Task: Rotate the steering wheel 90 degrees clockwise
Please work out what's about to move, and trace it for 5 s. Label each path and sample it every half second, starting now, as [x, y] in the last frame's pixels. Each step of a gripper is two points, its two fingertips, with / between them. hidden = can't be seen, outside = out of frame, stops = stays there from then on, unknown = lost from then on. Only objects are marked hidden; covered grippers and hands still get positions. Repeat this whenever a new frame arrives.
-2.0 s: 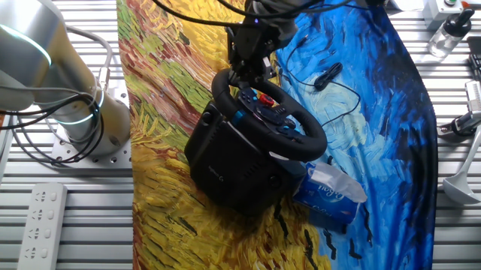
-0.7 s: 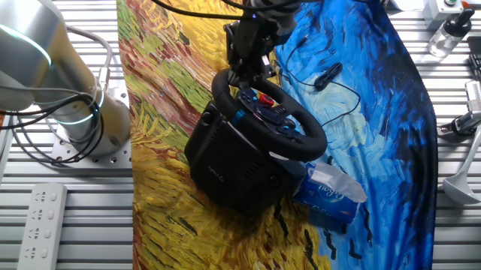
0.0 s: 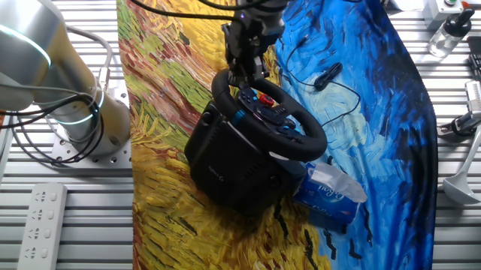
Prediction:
gripper: [234, 81]/[234, 81] [234, 81]/[234, 81] [235, 80]/[235, 80] [232, 80]/[232, 80] [235, 91]/[235, 91] [245, 88]/[251, 94] [263, 94]/[270, 100] [262, 98]/[269, 103] [263, 98]/[270, 103] [260, 96]/[274, 104] [259, 97]/[275, 104]

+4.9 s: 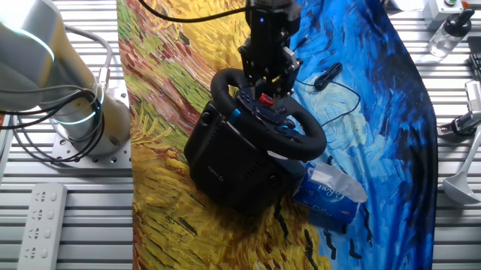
gripper: [259, 97]/[274, 104] [264, 100]/[272, 103] [279, 115]/[296, 120] [298, 126]/[316, 133] [304, 136]/[322, 143] [305, 140]/[323, 147] [305, 142]/[323, 150] [304, 142]/[322, 151] [304, 142]/[321, 152] [302, 144]/[318, 156] [302, 143]/[317, 157]

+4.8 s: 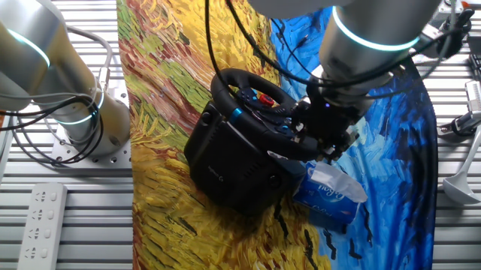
gripper: [302, 144]/[317, 156] [302, 143]/[317, 157] [303, 143]/[316, 158] [305, 145]/[313, 156] [304, 145]/[313, 155] [304, 145]/[312, 156] [305, 141]/[315, 155] [302, 133]/[322, 156] [300, 131]/[320, 146] [295, 120]/[322, 134] [282, 114]/[308, 130]

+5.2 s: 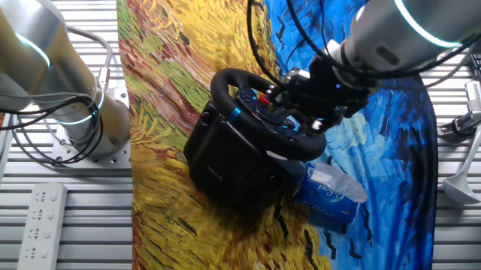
gripper: [271, 111]/[295, 129] [256, 93]/[278, 113] [244, 94]/[266, 111] [238, 99]/[259, 116] [237, 97]/[258, 115] [244, 92]/[265, 111] [242, 94]/[264, 111] [241, 94]/[263, 111] [221, 90]/[244, 107] [217, 94]/[240, 111] [217, 94]/[241, 110]

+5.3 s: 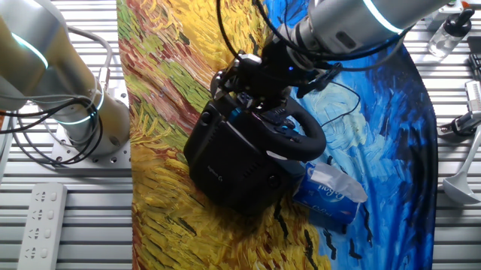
gripper: [216, 95]/[240, 112] [221, 97]/[237, 108] [220, 96]/[236, 108] [220, 95]/[235, 107] [221, 96]/[236, 107] [221, 97]/[234, 105] [224, 96]/[235, 104] [223, 95]/[232, 102] [224, 95]/[235, 105] [216, 90]/[244, 111] [218, 89]/[245, 111]

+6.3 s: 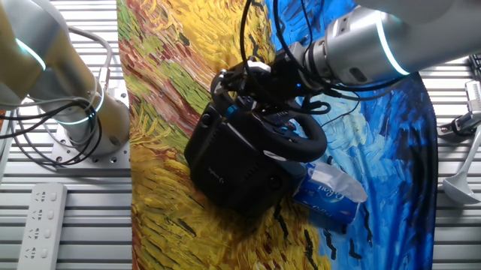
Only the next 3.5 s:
gripper: [216, 89]/[244, 111] [220, 90]/[242, 106] [218, 84]/[242, 102] [218, 88]/[242, 104] [219, 89]/[242, 105] [221, 88]/[244, 105] [219, 91]/[241, 107] [219, 91]/[238, 105]

